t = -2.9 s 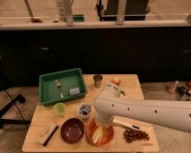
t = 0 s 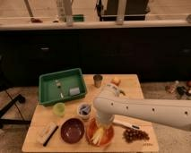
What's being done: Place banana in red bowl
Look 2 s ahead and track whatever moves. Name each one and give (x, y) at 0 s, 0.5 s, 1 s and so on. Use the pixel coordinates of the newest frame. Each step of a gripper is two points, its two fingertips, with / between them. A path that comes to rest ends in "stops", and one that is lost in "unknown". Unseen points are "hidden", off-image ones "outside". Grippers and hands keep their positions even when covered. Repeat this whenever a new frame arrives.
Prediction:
robot's right gripper: (102, 128)/(101, 127) (101, 128)/(100, 127) (100, 128)/(99, 127) (105, 130)/(94, 126) (111, 131)/(89, 123)

